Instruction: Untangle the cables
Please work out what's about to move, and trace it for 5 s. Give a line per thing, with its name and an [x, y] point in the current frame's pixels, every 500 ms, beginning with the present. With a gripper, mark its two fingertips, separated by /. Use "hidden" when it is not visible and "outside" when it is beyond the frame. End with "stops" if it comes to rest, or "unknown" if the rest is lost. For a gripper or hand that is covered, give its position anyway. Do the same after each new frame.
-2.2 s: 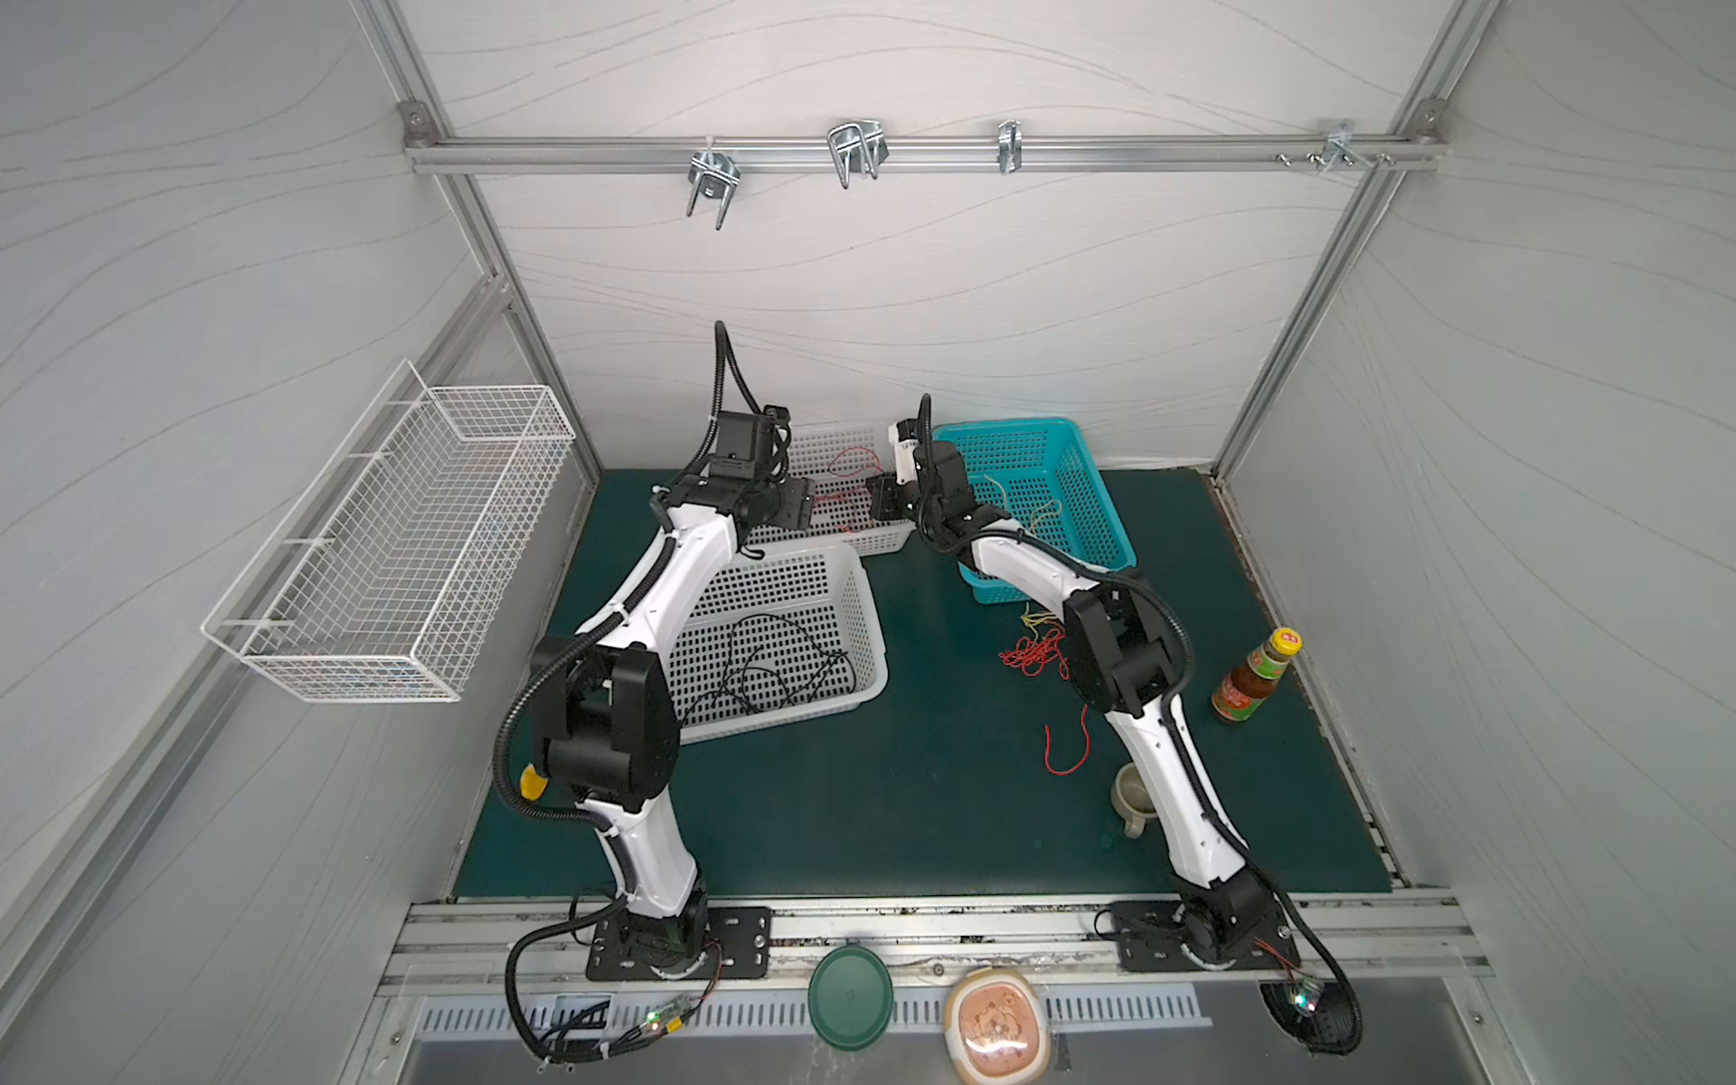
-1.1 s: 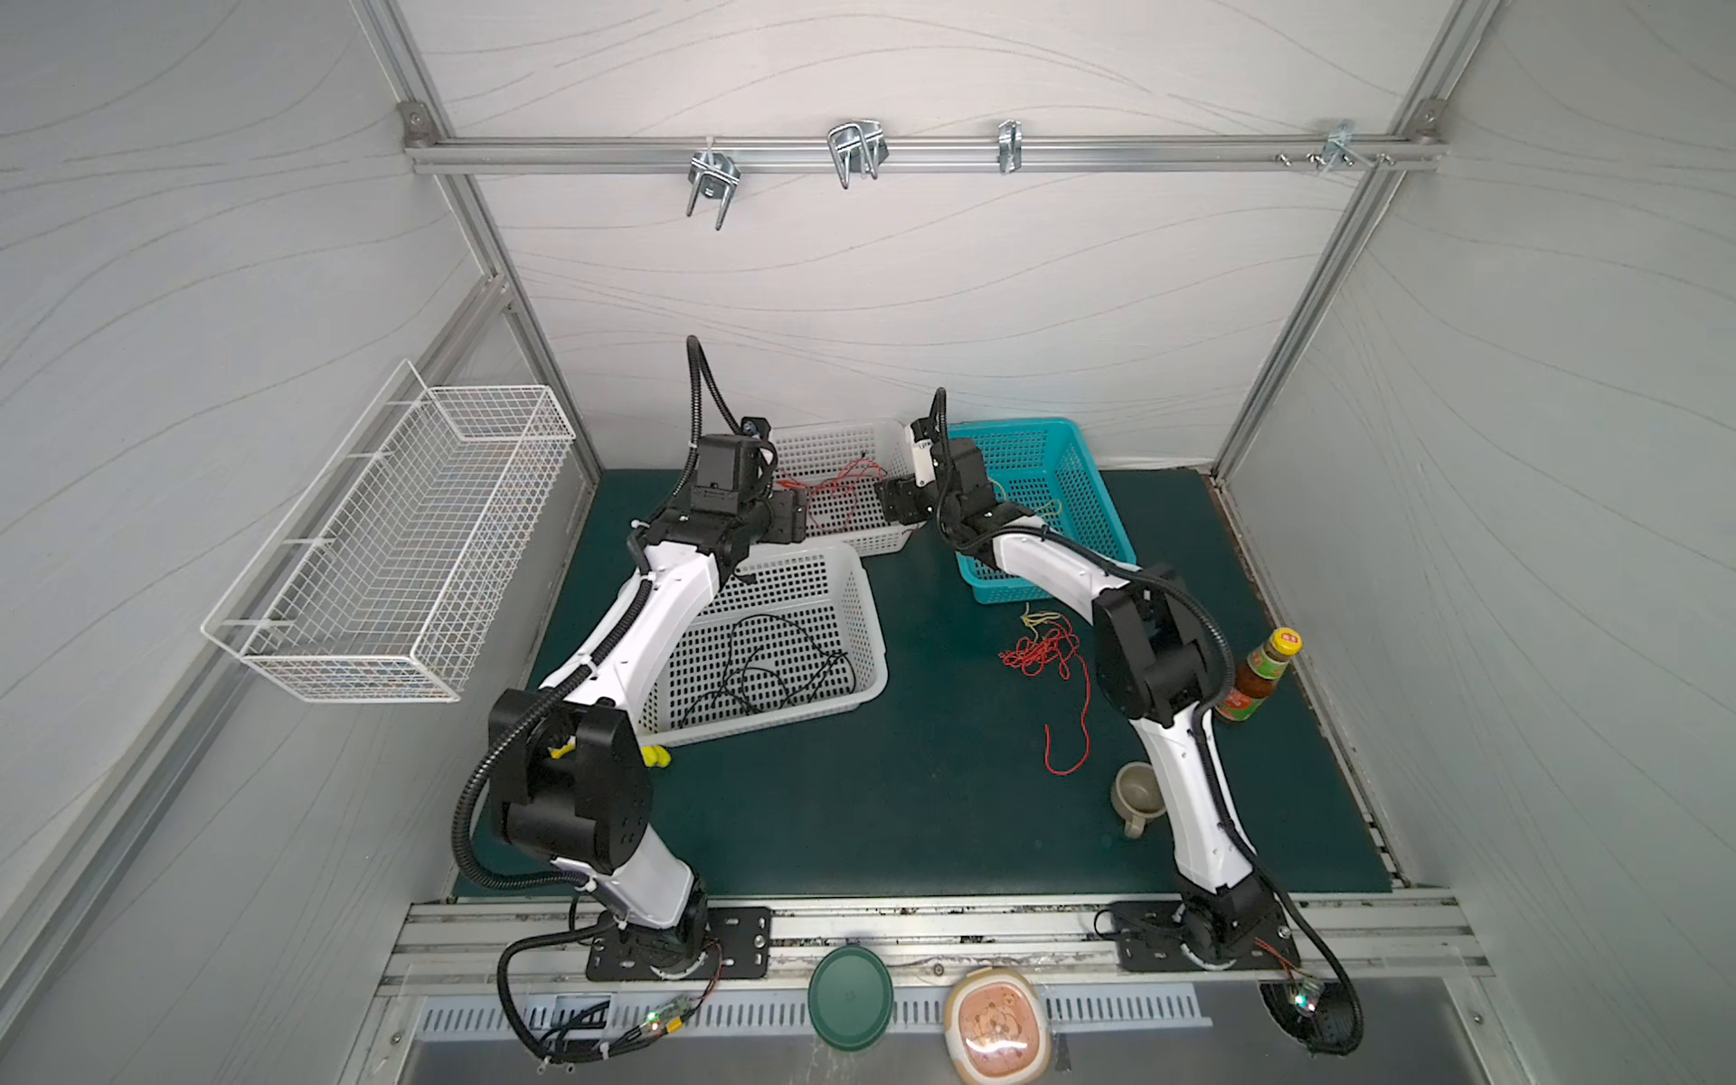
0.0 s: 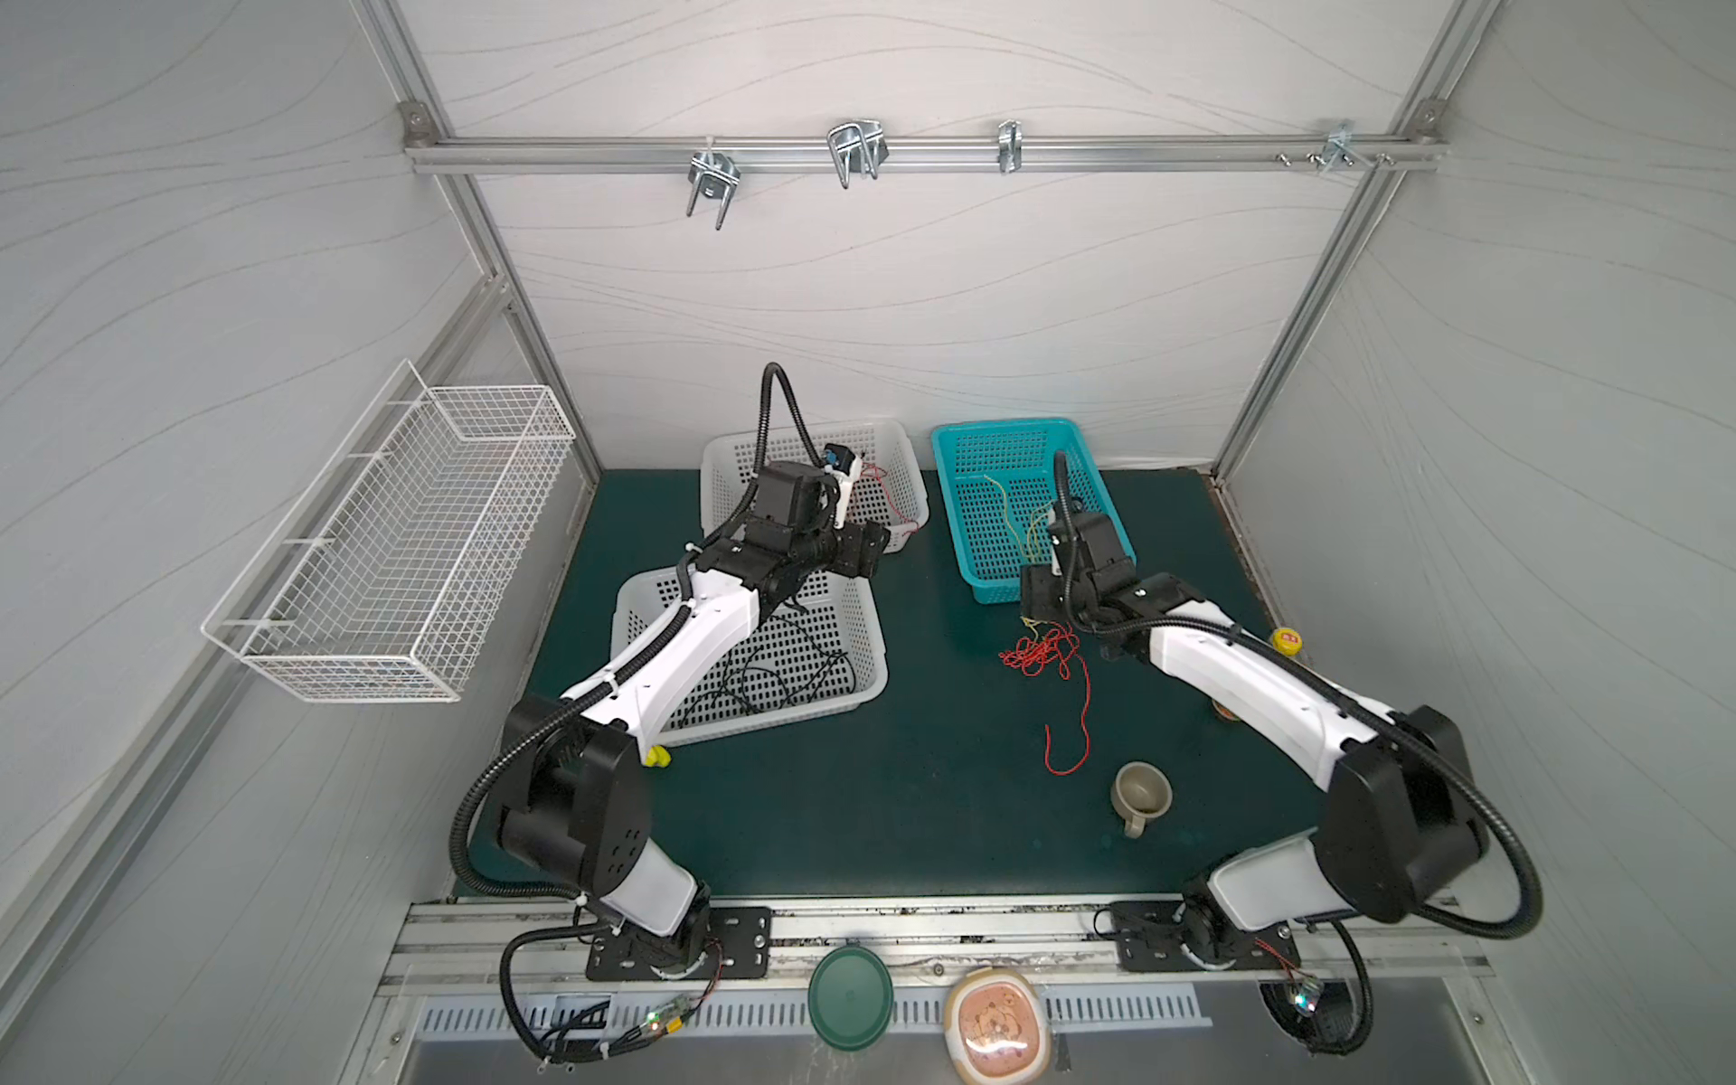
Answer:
long red cable: [1055, 686] [1055, 686] [1052, 686] [1042, 676] [1032, 656] [1025, 646] [1031, 621] [1031, 613] [1035, 605] [1038, 598] [1058, 600]
curly red cable: [1036, 651] [1036, 651] [1034, 651] [1019, 646] [998, 639] [979, 646] [1001, 624] [995, 624] [993, 623] [990, 621] [1019, 598]
yellow cable: [1039, 629] [1039, 629] [1039, 629] [1031, 628] [1003, 634] [958, 654] [985, 632] [995, 632] [992, 635] [988, 637] [1025, 624]
left gripper: [887, 534]/[873, 572] [928, 551]/[917, 589] [956, 564]/[941, 599] [978, 577]/[958, 608] [991, 588]/[973, 615] [1004, 589]/[995, 599] [993, 616]/[982, 637] [990, 605]/[976, 635] [991, 599]/[979, 622] [993, 592]/[982, 609] [963, 582]/[957, 594]
right gripper: [1025, 586]/[1028, 621] [1074, 667]/[1077, 697] [1071, 672]/[1075, 697] [1070, 673]/[1075, 693] [1070, 655]/[1076, 671] [1061, 629]/[1066, 646] [1063, 602]/[1069, 618] [1063, 580]/[1069, 597] [1077, 577]/[1083, 593] [1091, 573]/[1097, 589] [1132, 597]/[1131, 616]

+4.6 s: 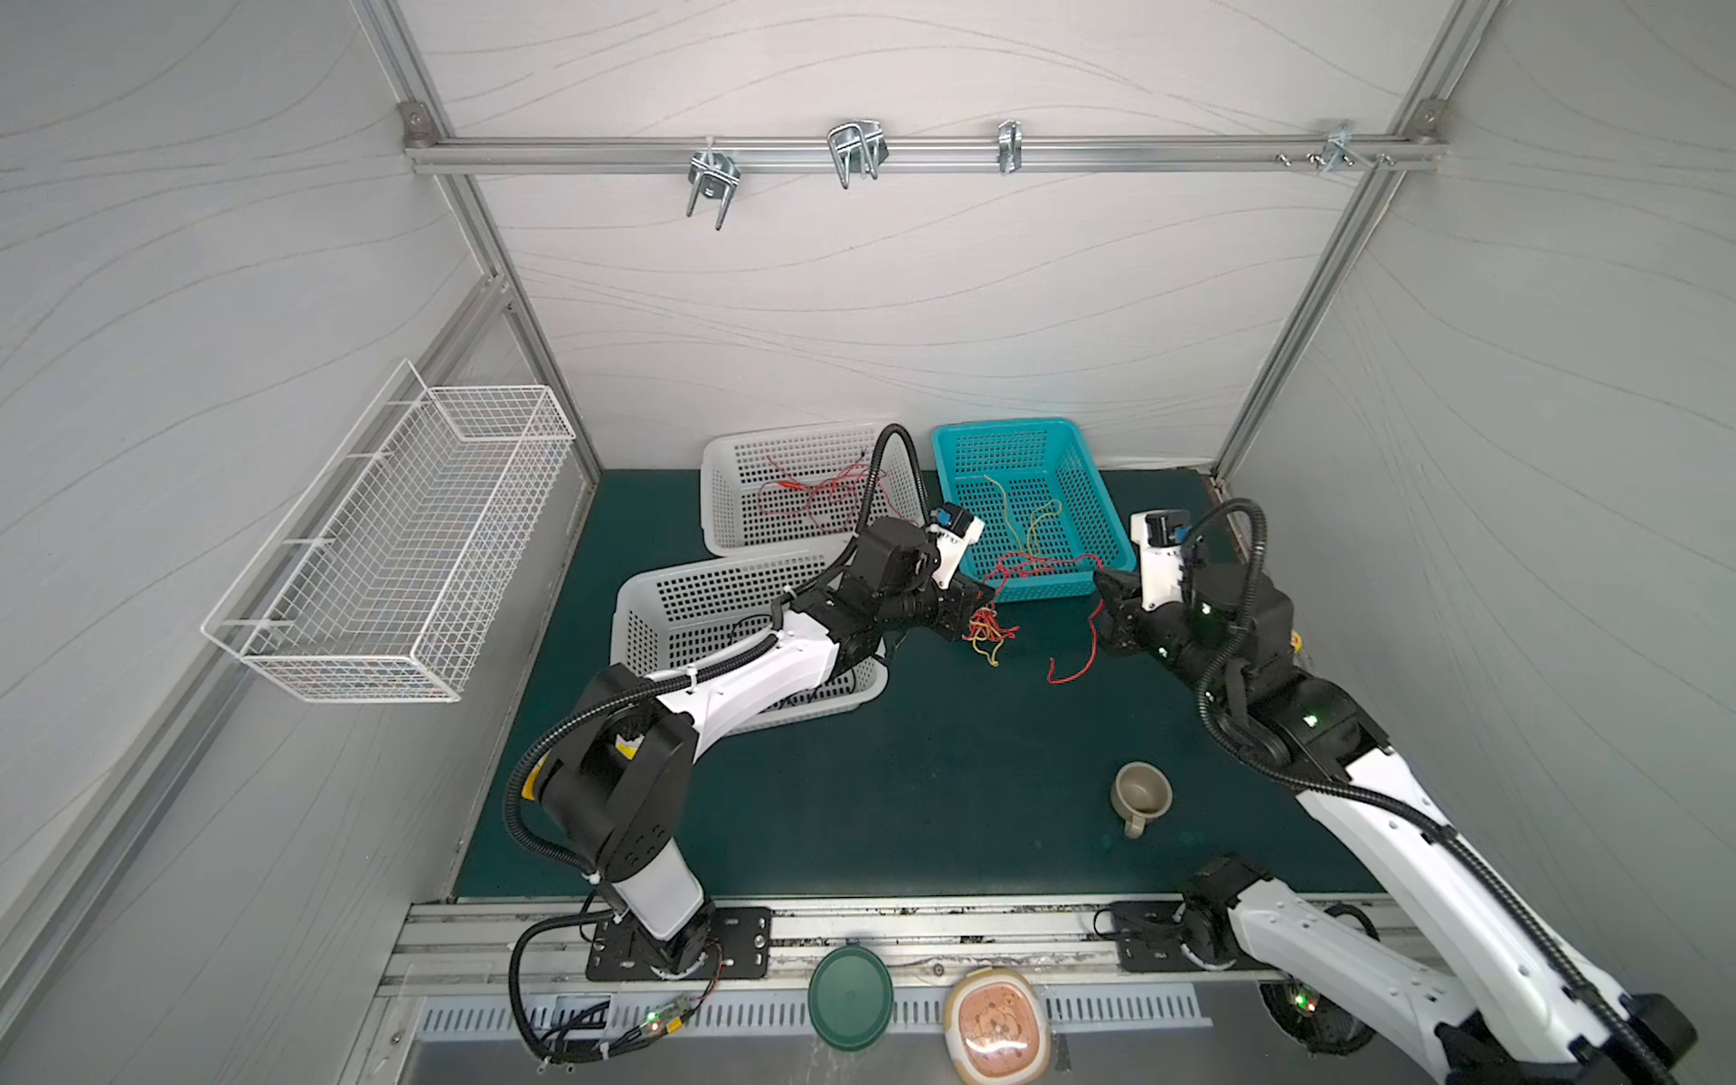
long red cable: [1039, 597] [1063, 601] [1059, 606] [1040, 611] [1027, 609] [1018, 617] [1020, 633] [1023, 640] stops
curly red cable: [990, 621] [1027, 593] [1024, 590] [1010, 594] [1002, 601] [984, 612] [977, 622] [982, 643] stops
yellow cable: [987, 637] [1034, 621] [1030, 619] [1011, 623] [1006, 626] [988, 624] [982, 617] [987, 635] [983, 642] stops
left gripper: [993, 591]/[985, 602] [956, 579]/[950, 592] [940, 575]/[935, 589] [966, 590]/[957, 607] [981, 599]/[968, 623] [994, 611]/[978, 636] [979, 627]/[965, 647] [990, 629]/[979, 648] [1001, 620]/[988, 639] [1006, 629]/[992, 648] [1009, 636]/[995, 655]
right gripper: [1093, 572]/[1099, 589] [1142, 603]/[1139, 623] [1146, 617]/[1142, 638] [1096, 604]/[1099, 622] [1067, 579]/[1071, 597] [1052, 582]/[1057, 599] [1071, 611]/[1074, 632] stops

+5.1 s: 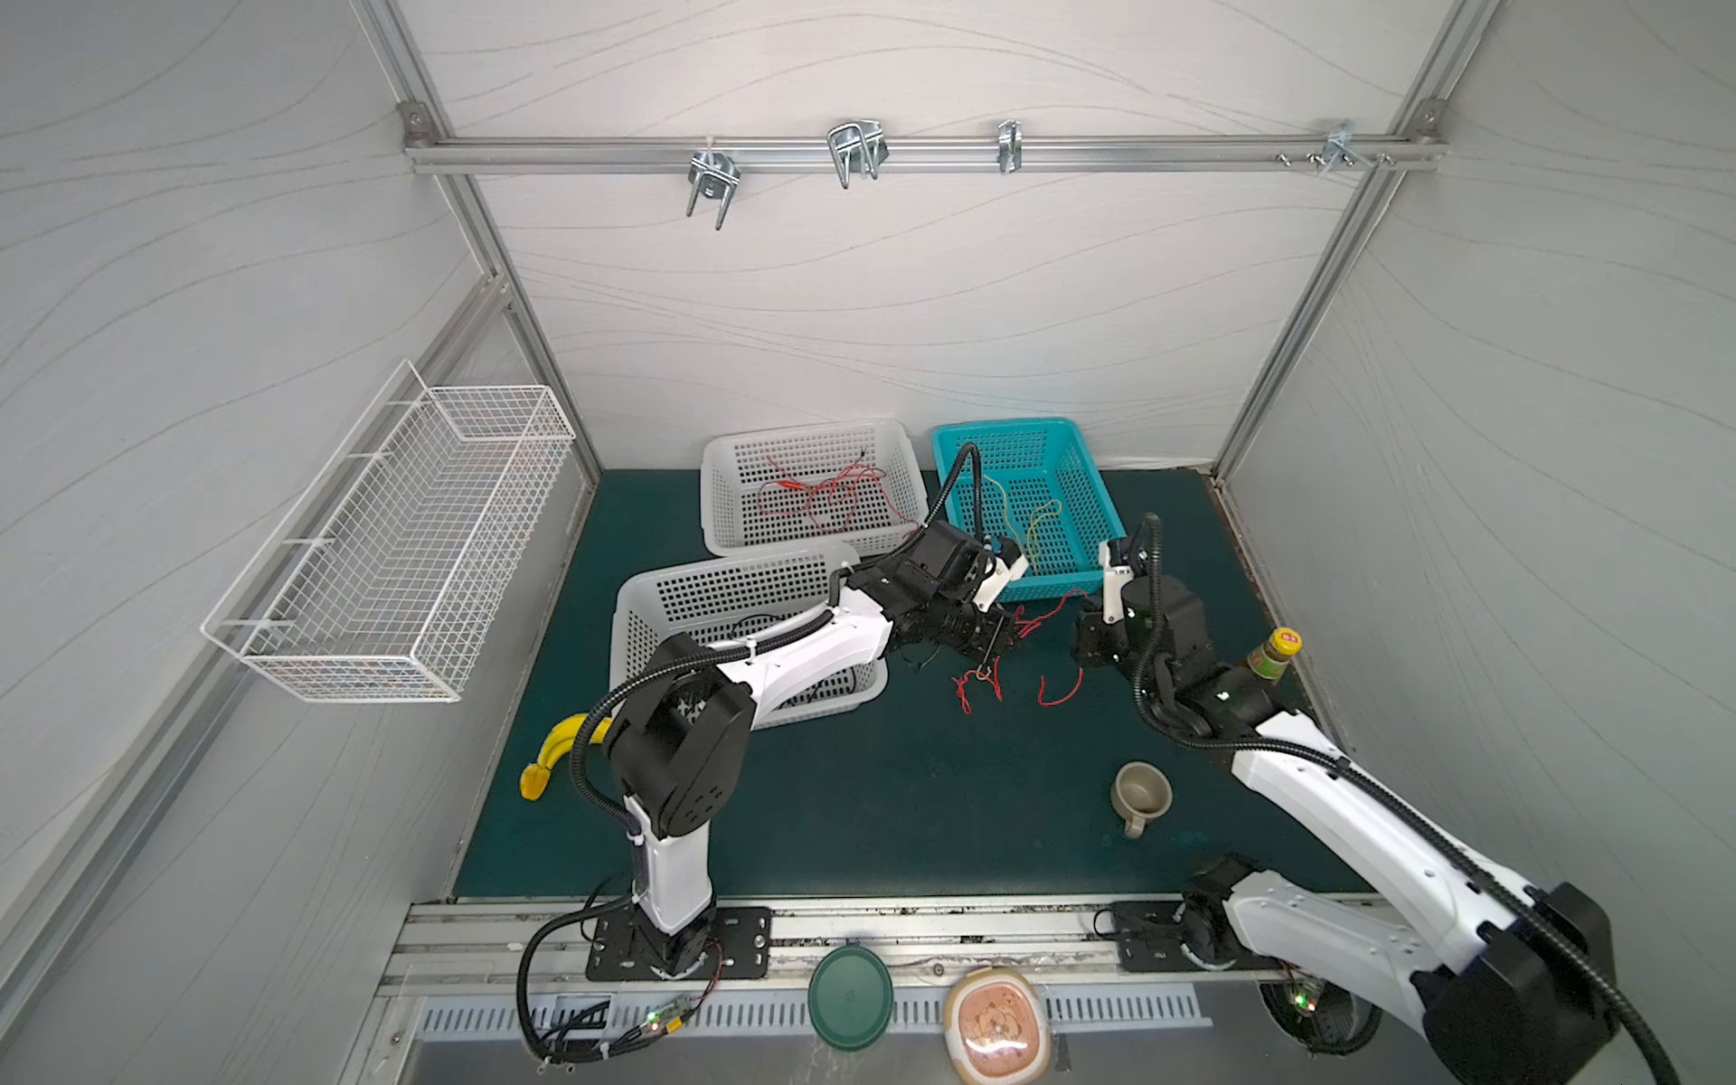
long red cable: [1025, 648] [1041, 642] [1060, 629] [1055, 627] [1033, 633] [1023, 639] [1010, 644] [996, 650] stops
curly red cable: [990, 654] [1015, 654] [1039, 656] [1029, 654] [1030, 667] [1025, 673] [1017, 677] [1013, 680] stops
yellow cable: [990, 654] [1015, 672] [1035, 682] [1028, 679] stops
left gripper: [1009, 637]/[995, 656] [989, 656]/[977, 672] [980, 650]/[967, 671] [977, 646]/[966, 668] [1000, 641]/[985, 665] [1006, 635]/[990, 657] [1002, 617]/[987, 637] [1006, 610]/[991, 632] [1018, 608]/[1002, 631] [1021, 601]/[1006, 624] [1018, 597]/[1004, 617]
right gripper: [1077, 616]/[1080, 637] [1102, 595]/[1104, 615] [1137, 591]/[1135, 612] [1129, 591]/[1129, 611] [1085, 598]/[1087, 617] [1066, 603]/[1071, 622] [1055, 604]/[1062, 623] [1043, 604]/[1051, 624] [1032, 603]/[1042, 627] [1039, 604]/[1054, 632] [1065, 607]/[1084, 639]

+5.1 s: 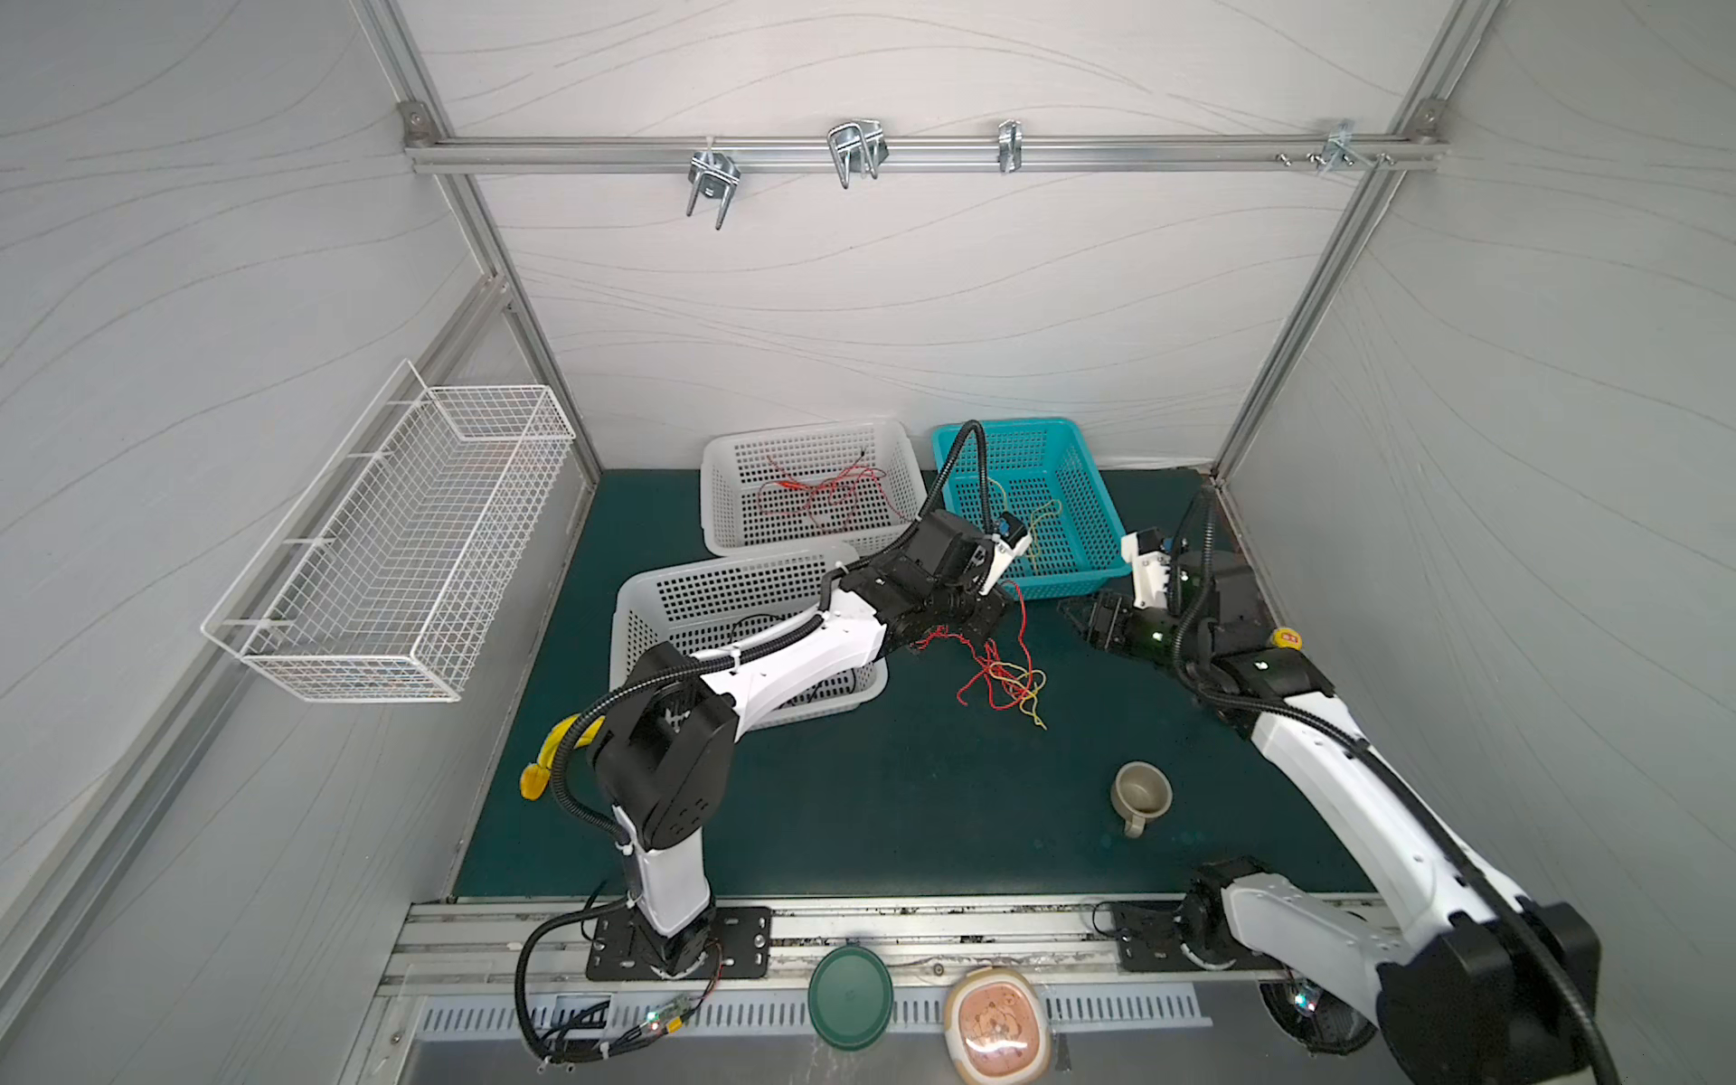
long red cable: [987, 654] [983, 655] [979, 658] [980, 658] [980, 652] [965, 626] [959, 621] [952, 602] [949, 576] [920, 544] [832, 499]
curly red cable: [1001, 678] [1000, 677] [1002, 675] [1008, 673] [1012, 665] [1016, 649] [1006, 655] [981, 661] [950, 658] [922, 648] [922, 648]
yellow cable: [1023, 692] [1024, 692] [1027, 690] [1027, 689] [1025, 688] [1019, 681] [1009, 685] [973, 694] [948, 691] [922, 686] [922, 686]
left gripper: [1017, 597]/[1004, 616] [1016, 600]/[1002, 619] [1008, 605]/[996, 622] [994, 608]/[983, 625] [976, 606]/[965, 625] [952, 593]/[944, 612] [956, 581]/[945, 595] [965, 531]/[954, 545] [957, 506]/[946, 523] [920, 478]/[912, 495] [830, 445]/[822, 467]
right gripper: [1069, 608]/[1088, 640] [1042, 640]/[1055, 670] [1020, 635]/[1030, 664] [1016, 623]/[1023, 647] [1024, 615]/[1029, 632] [1052, 614]/[1057, 630] [1068, 625]/[1074, 640] [1078, 631]/[1087, 659] [1045, 625]/[1064, 658] [1015, 630]/[1034, 665] [1014, 634]/[1032, 669]

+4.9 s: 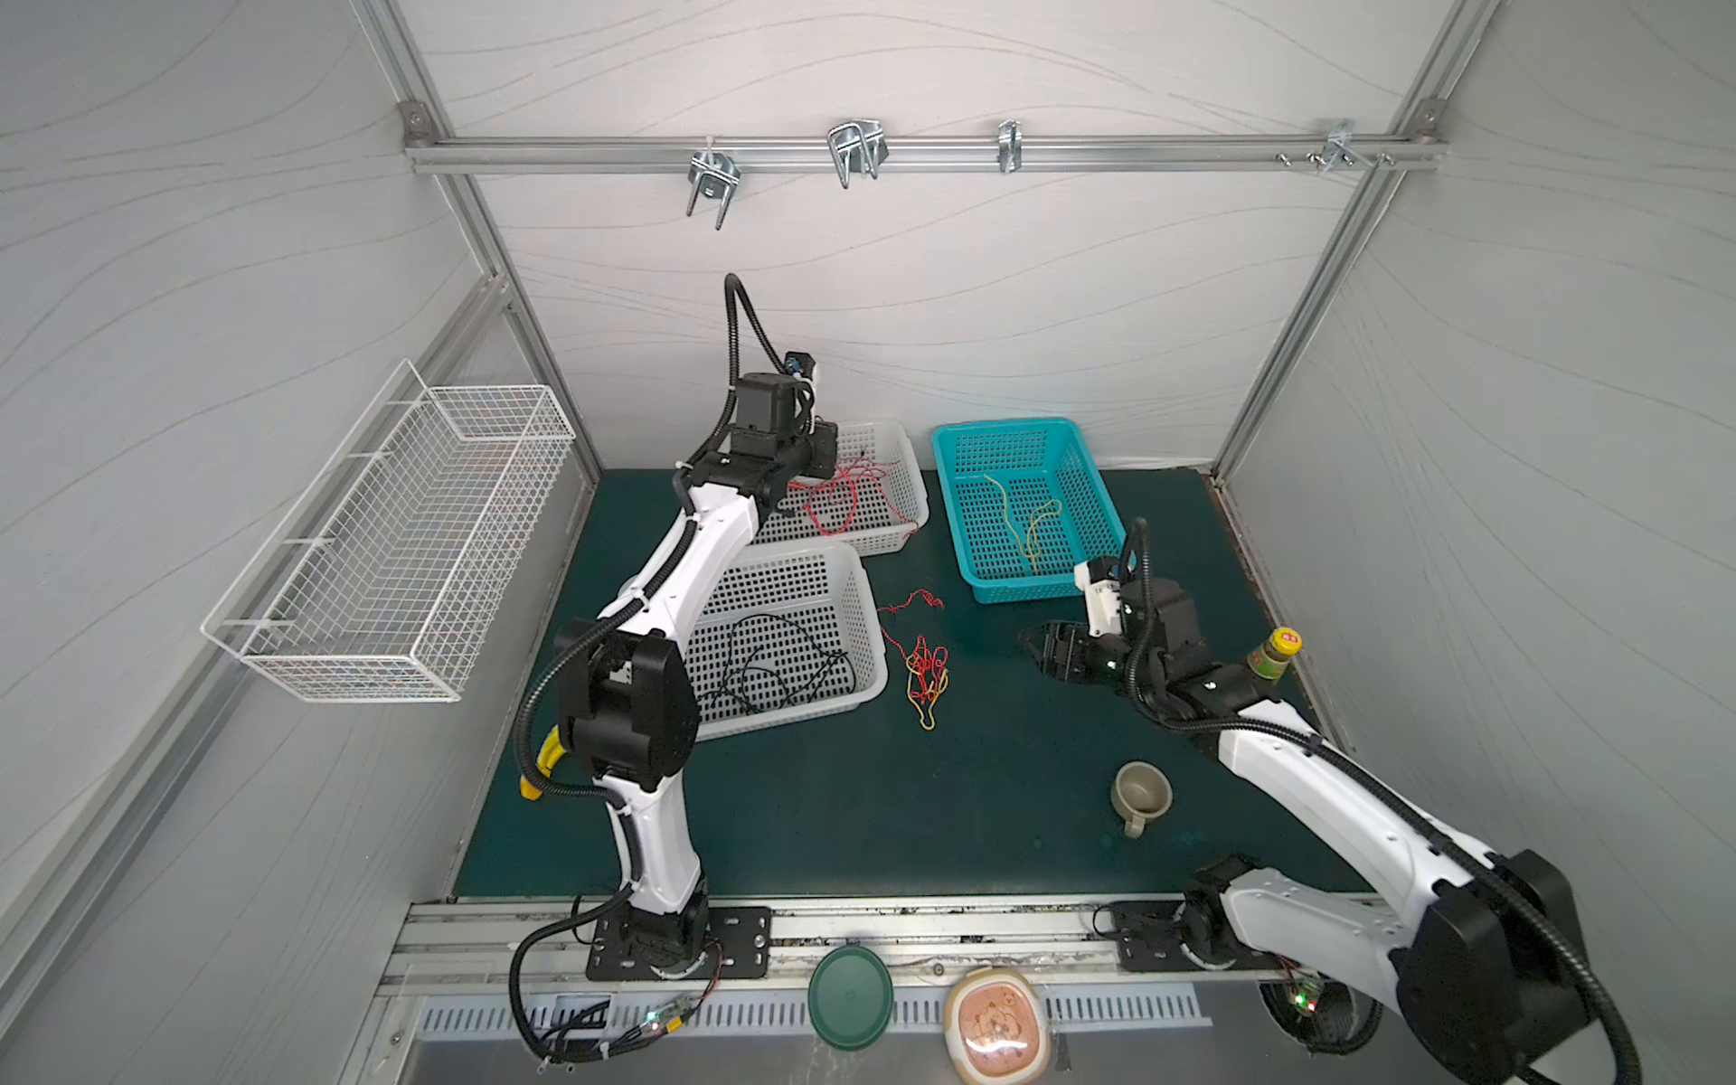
long red cable: [836, 499] [811, 502] [825, 515] [822, 529] [822, 542] [819, 561] [814, 567] [811, 567] [807, 541] [805, 498] [805, 465]
left gripper: [836, 445]/[827, 467] [792, 445]/[789, 469] [811, 461]/[808, 491] [841, 450]/[833, 488] [890, 494]/[876, 529] [852, 521]/[846, 553] [830, 553]/[814, 575] [816, 567]/[800, 580] [808, 540]/[798, 551] [793, 490]/[786, 503] [786, 453]/[781, 468]
right gripper: [1020, 635]/[1039, 670] [974, 627]/[985, 662] [947, 610]/[955, 643] [930, 632]/[941, 665] [936, 662]/[947, 692] stops

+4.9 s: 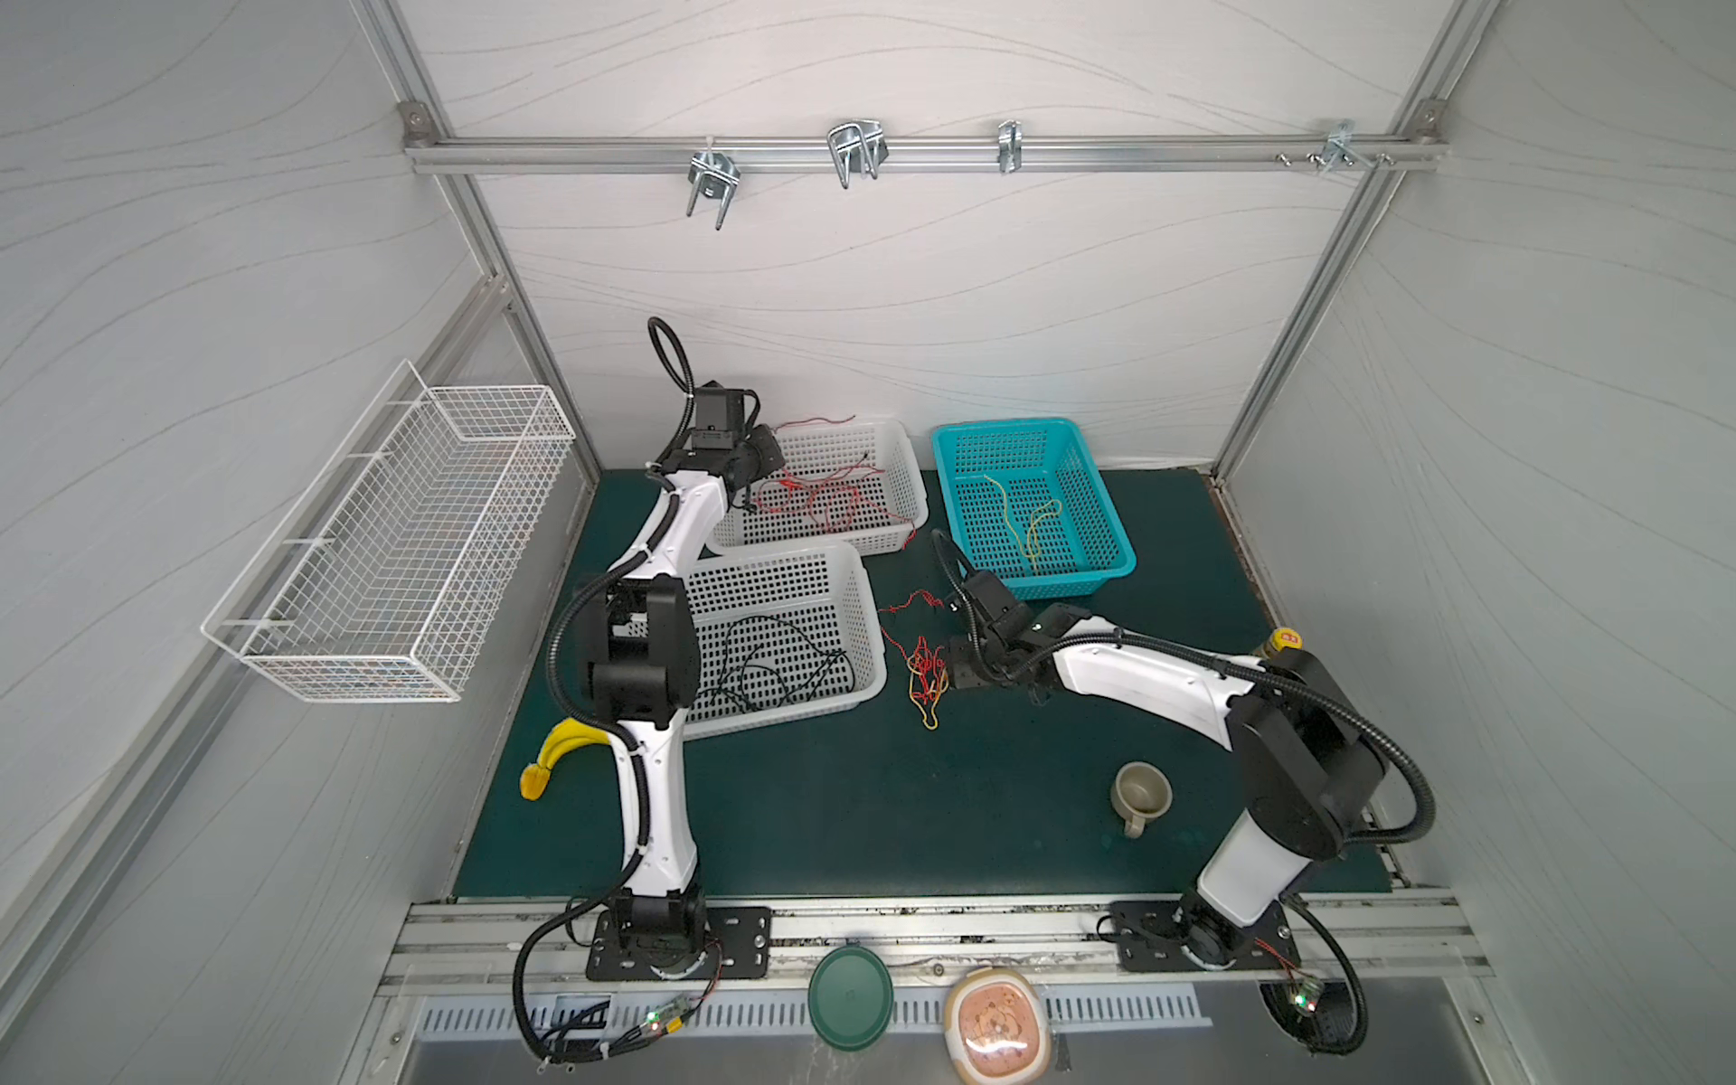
long red cable: [803, 464] [815, 469] [826, 475] [838, 480] [838, 480] [834, 482] [819, 488] stops
curly red cable: [922, 648] [920, 648] [919, 648] [917, 648] [914, 648] [927, 640] [960, 622] [973, 640] [985, 654] stops
yellow cable: [925, 686] [922, 686] [920, 686] [917, 686] [914, 686] [939, 681] [981, 639] [1012, 643] [1025, 646] stops
left gripper: [781, 450]/[776, 464] [807, 464]/[802, 486] [834, 477]/[828, 507] [860, 491]/[854, 529] [873, 515]/[865, 556] [909, 542]/[897, 576] [960, 577]/[943, 604] [991, 590]/[972, 617] [993, 613]/[976, 637] [984, 640]/[965, 665] [981, 653]/[960, 678]
right gripper: [944, 654]/[952, 686] [942, 654]/[951, 685] [940, 654]/[950, 684] [938, 654]/[949, 684] [930, 667]/[941, 694] [952, 672]/[959, 688] [1001, 649]/[1006, 665] [1037, 651]/[1042, 668] [1052, 654]/[1058, 670] [1059, 650]/[1068, 672] [1063, 642]/[1074, 668]

